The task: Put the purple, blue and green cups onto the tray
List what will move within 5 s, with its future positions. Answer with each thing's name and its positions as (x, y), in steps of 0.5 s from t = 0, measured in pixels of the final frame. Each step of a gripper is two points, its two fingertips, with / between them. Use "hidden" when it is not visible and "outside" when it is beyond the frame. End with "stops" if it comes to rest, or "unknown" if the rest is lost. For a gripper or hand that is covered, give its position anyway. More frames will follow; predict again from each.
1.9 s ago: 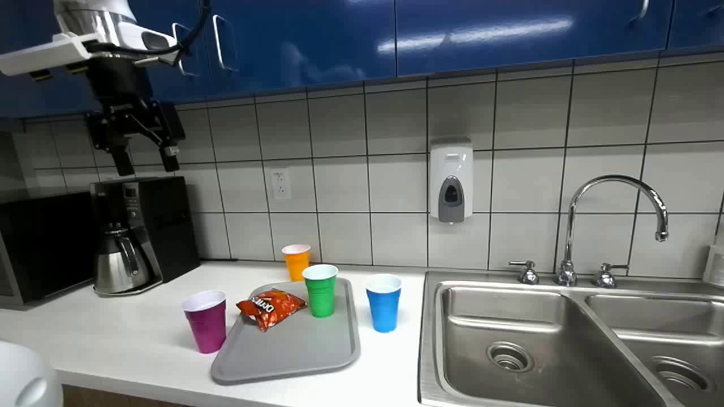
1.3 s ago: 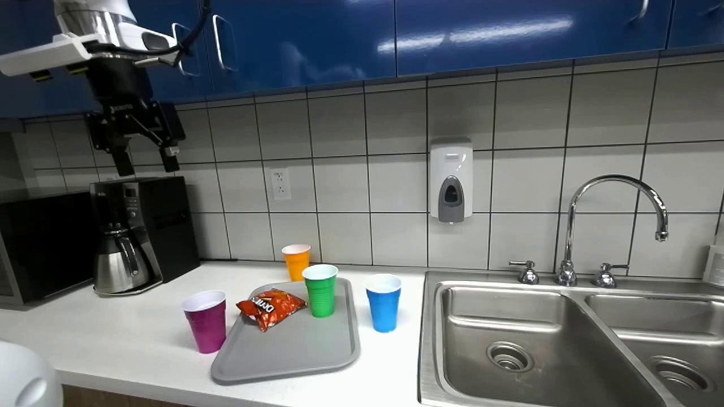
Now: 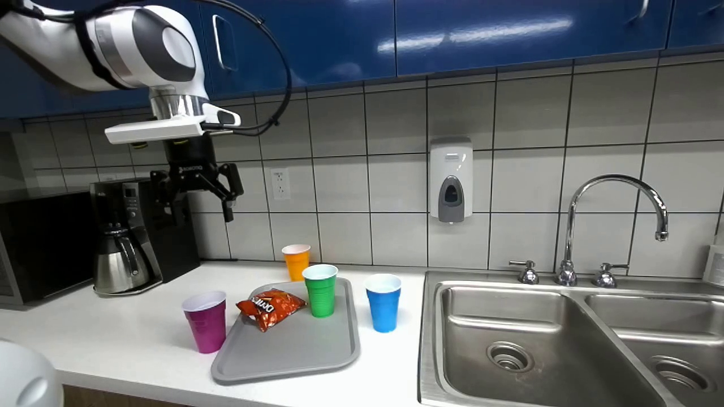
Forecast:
purple cup: (206, 321) (206, 321) (206, 321) (206, 321) (206, 321) (206, 321) (206, 321) (206, 321) (201, 316) (193, 307) (188, 297)
gripper: (230, 221)/(183, 226) (233, 244)/(185, 251) (239, 264)/(195, 271) (243, 284)/(202, 289) (233, 297)/(195, 300) (239, 299)/(202, 303) (246, 304)/(209, 308) (239, 310)/(213, 313) (225, 314)/(222, 314) (205, 311)/(203, 311) (207, 288)/(204, 288)

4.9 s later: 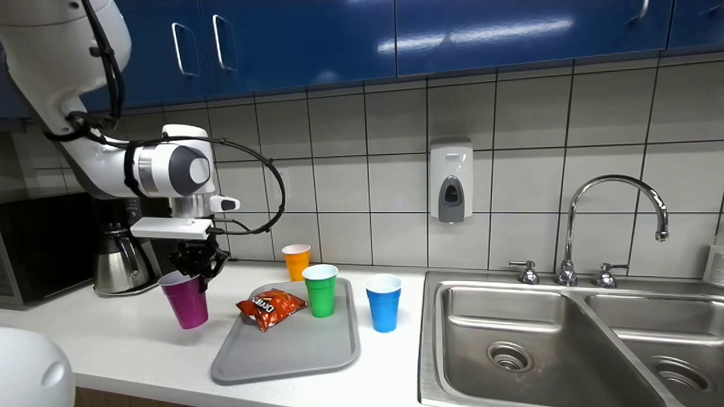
purple cup: (185, 298) (205, 290) (217, 301) (227, 316) (235, 327) (241, 330) stops
gripper: (204, 291)/(202, 291) (225, 277)/(223, 277) (241, 294)/(239, 294) (252, 306)/(250, 306) (254, 317)/(252, 317) (262, 319)/(260, 319) (263, 318)/(261, 319) (261, 320)/(259, 320) (265, 318)/(247, 320) (276, 297)/(238, 300) (281, 279)/(242, 282)

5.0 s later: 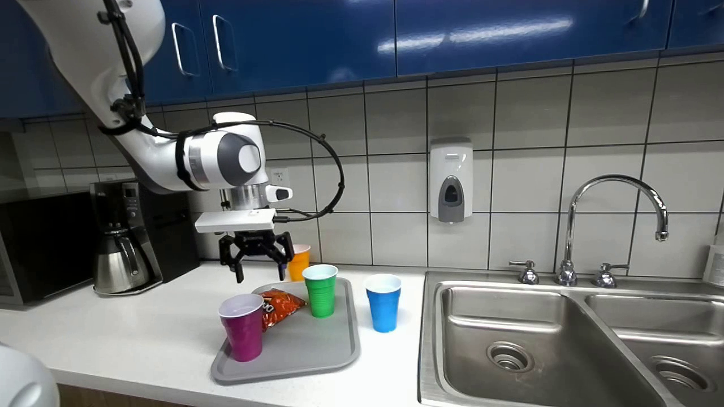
gripper: (281, 279)/(242, 282) (312, 262)/(275, 265) (354, 258)/(317, 260) (368, 268)/(333, 269) (372, 277)/(338, 278) (374, 280)/(341, 281) (376, 288)/(343, 288) (383, 289)/(349, 290) (377, 293)/(358, 293) (372, 291)/(370, 291) (373, 288)/(372, 288)

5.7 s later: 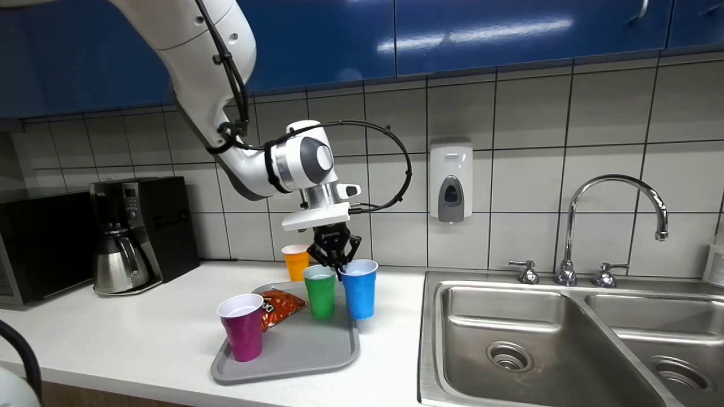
blue cup: (359, 288) (341, 298) (323, 307) (319, 309) (322, 311) (323, 314) (324, 317) stops
gripper: (344, 280)/(343, 280) (319, 284)/(318, 285) (305, 297)/(303, 298) (303, 299)/(301, 300) (305, 301)/(303, 301) (308, 303)/(306, 304) (310, 306)/(308, 307) (323, 300)/(301, 305) (330, 277)/(294, 284) (331, 256)/(296, 263) (324, 249)/(291, 255)

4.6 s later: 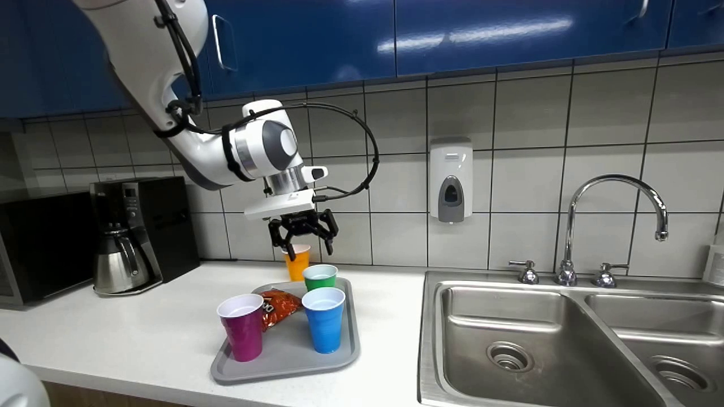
gripper: (330, 253)/(295, 260) (322, 251)/(289, 256) (316, 257)/(286, 261) (314, 256)/(286, 259) (313, 254)/(287, 256) (316, 251)/(292, 251) (319, 249)/(296, 249) (320, 254)/(298, 253) (321, 258)/(298, 257) (318, 260)/(303, 260) (312, 262)/(310, 262)

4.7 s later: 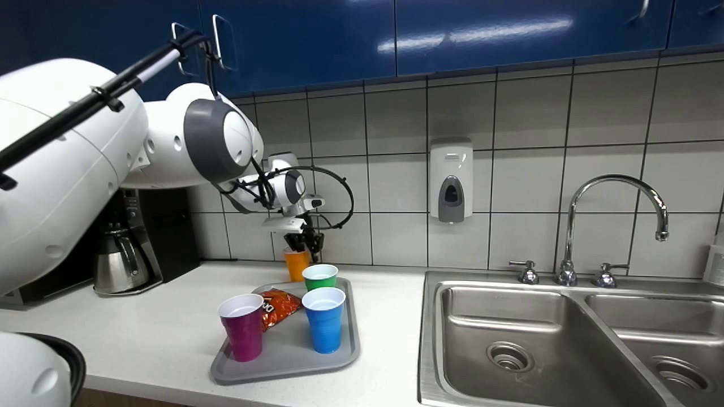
gripper: (317, 262)/(306, 261) (311, 261)/(309, 261) (309, 259)/(308, 259) (306, 251)/(305, 251) (306, 244)/(305, 244) (307, 246)/(305, 246) (306, 249)/(304, 249) (305, 255)/(304, 255) (305, 262)/(303, 262) (306, 267)/(304, 267) (307, 268)/(305, 268)

